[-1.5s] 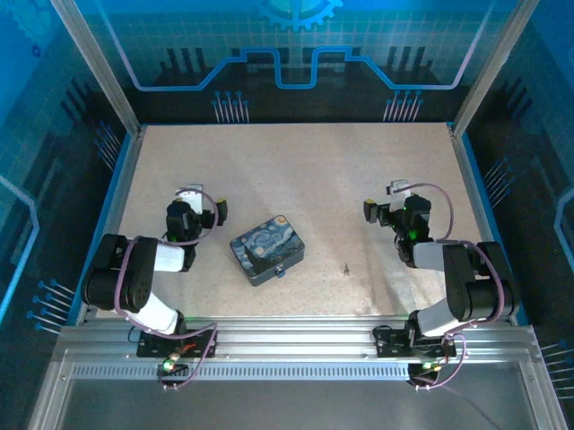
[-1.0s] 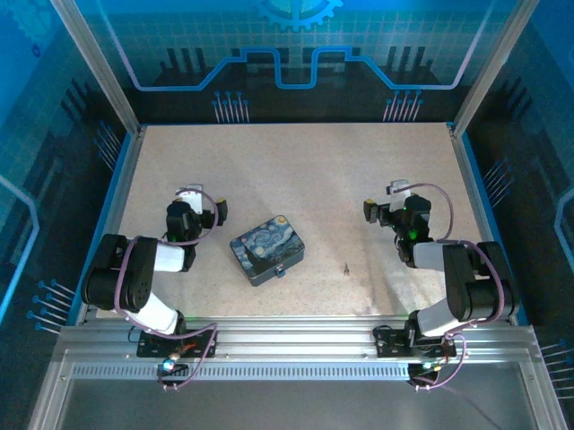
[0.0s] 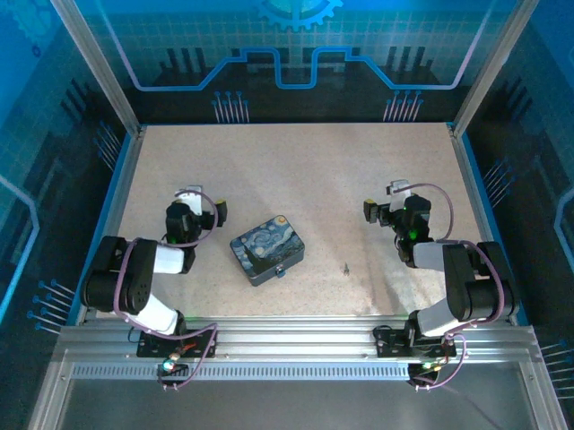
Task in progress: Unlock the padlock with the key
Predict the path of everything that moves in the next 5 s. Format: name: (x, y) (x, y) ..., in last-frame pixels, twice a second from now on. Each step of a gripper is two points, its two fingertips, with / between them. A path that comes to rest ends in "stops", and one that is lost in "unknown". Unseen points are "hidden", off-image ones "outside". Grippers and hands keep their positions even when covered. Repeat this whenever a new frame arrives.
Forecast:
small metal key: (346, 270) (346, 270) (346, 270) (346, 270) hidden hidden hidden hidden hidden (309, 239) (304, 232)
robot's left gripper: (190, 200)/(219, 201) (180, 190)/(211, 189) (198, 199)/(224, 188) (244, 224)/(267, 215) (258, 240)/(281, 231) (258, 240)/(280, 231) (258, 240)/(281, 231) (258, 240)/(280, 231) (261, 237)/(282, 228) (286, 222)/(297, 215) (296, 226)/(305, 221)
robot's right gripper: (370, 200)/(400, 195) (372, 196)/(402, 192) (360, 201)/(390, 200) (338, 241)/(360, 243) (335, 265)/(352, 267) (339, 268)/(353, 269) (346, 270)/(352, 270) (348, 268)/(349, 269) (342, 267)/(342, 267) (314, 240)/(315, 240) (308, 233)/(309, 232)

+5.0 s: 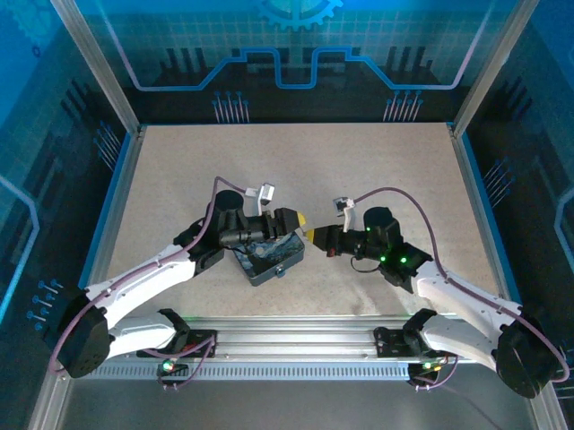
blue Starry Night tin box: (267, 250) (267, 250) (267, 250) (267, 250) (267, 250) (269, 249) (270, 249) (274, 247) (289, 241) (294, 240) (295, 240)
small metal key: (304, 232) (303, 230) (302, 229) (302, 228) (302, 228) (304, 234) (306, 240) (307, 244) (310, 244) (315, 247) (316, 245)
small blue padlock: (281, 273) (281, 273) (281, 273) (281, 273) (281, 273) (281, 273) (282, 272) (283, 270) (288, 265) stops
robot's left gripper: (296, 226)/(305, 221) (300, 226)/(305, 223) (301, 224)/(302, 224) (302, 224)/(302, 224) (297, 225)/(301, 223) (250, 232)/(268, 225) (230, 266)/(248, 251) (242, 253)/(259, 241) (259, 230)/(275, 219) (271, 212)/(287, 203) (256, 202)/(275, 196)
robot's right gripper: (308, 233)/(309, 233) (307, 229)/(307, 229) (305, 228)/(307, 228) (303, 232)/(305, 231) (306, 231)/(306, 231) (311, 241)/(312, 241) (310, 245)/(310, 245) (310, 246)/(311, 246) (313, 246)/(313, 246) (319, 250)/(319, 250) (318, 247)/(319, 247)

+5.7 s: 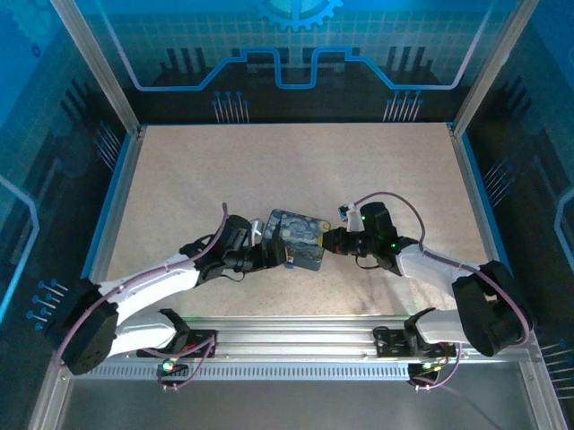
blue Starry Night tin box: (295, 240) (295, 238) (297, 233) (297, 233) (296, 232) (297, 231) stops
small metal key: (316, 238) (314, 239) (310, 238) (310, 238) (309, 237) (309, 236) (309, 236) (309, 236) (312, 235) (312, 244) (309, 252)
small blue padlock: (289, 264) (288, 262) (283, 254) hidden hidden hidden hidden hidden hidden hidden hidden
robot's left gripper: (267, 261)/(285, 257) (268, 250)/(287, 245) (265, 243)/(283, 239) (264, 254)/(280, 257) (272, 250)/(286, 255) (277, 249)/(289, 254) (280, 250)/(290, 254) (282, 251)/(290, 254) (284, 252)/(290, 254) (286, 254)/(292, 253) (292, 250)/(297, 248)
robot's right gripper: (319, 240)/(320, 240) (318, 241)/(318, 242) (314, 241)/(314, 241) (314, 241)/(314, 241) (313, 240)/(314, 240) (313, 240)/(313, 240) (313, 240)/(313, 240) (313, 240)/(314, 240) (315, 240)/(315, 240) (315, 244)/(316, 244) (310, 265)/(310, 265)

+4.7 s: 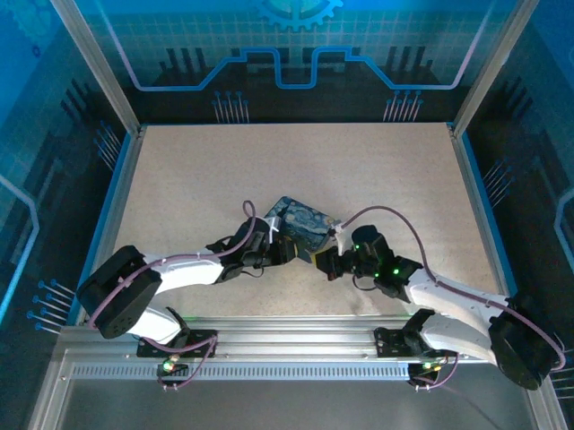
blue Starry Night tin box: (300, 229) (300, 229) (298, 228) (296, 227) (294, 227) (294, 227) (294, 227) (293, 226) (291, 224) stops
small metal key: (310, 253) (308, 251) (306, 250) (304, 248) (302, 247) (302, 246) (302, 246) (301, 245) (299, 243) (297, 241) (296, 246)
robot's right gripper: (313, 257)/(314, 256) (309, 266)/(310, 266) (308, 262)/(308, 262) (307, 258)/(308, 258) (306, 257)/(306, 257) (306, 257)/(306, 257) (305, 257)/(305, 257) (304, 256)/(304, 256) (301, 254)/(301, 253) (297, 251)/(297, 250) (296, 255)/(296, 255)

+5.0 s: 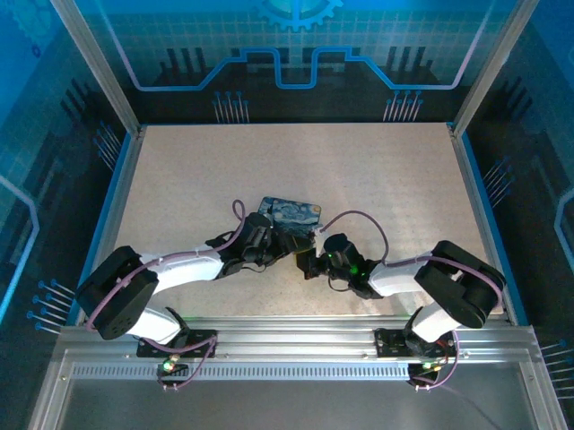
small metal key: (296, 245) (294, 260) (291, 259) (287, 258) (284, 257) (284, 257) (286, 260) (290, 264) (294, 269) hidden hidden
robot's left gripper: (287, 251)/(295, 246) (277, 250)/(289, 241) (273, 259)/(284, 250) (275, 261)/(284, 252) (276, 257)/(283, 250) (278, 255)/(281, 251) (279, 255)/(281, 253) stops
robot's right gripper: (296, 255)/(296, 255) (296, 262)/(296, 262) (290, 263)/(290, 263) (287, 264)/(287, 265) (285, 262)/(285, 262) (284, 261)/(284, 262) (285, 262)/(288, 265) (293, 261)/(303, 261) (300, 258)/(311, 247) (300, 272)/(306, 256) (291, 267)/(296, 255)

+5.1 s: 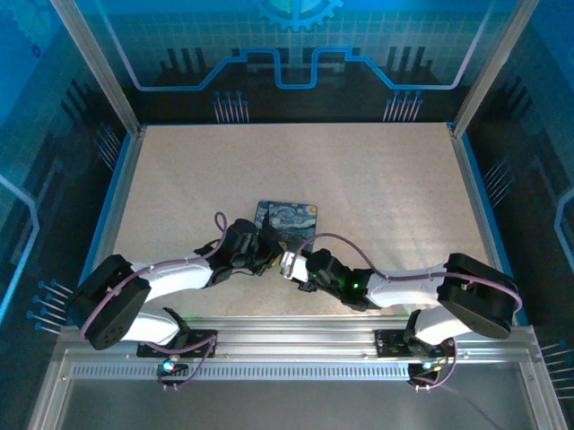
robot's left gripper: (282, 253)/(283, 252) (283, 253)/(284, 251) (282, 253)/(283, 251) (282, 252)/(283, 251) (281, 251)/(282, 250) (280, 251)/(281, 249) (278, 251)/(279, 249) (279, 256)/(284, 249) (263, 256)/(272, 245) (247, 249)/(257, 236) (232, 241)/(246, 225)

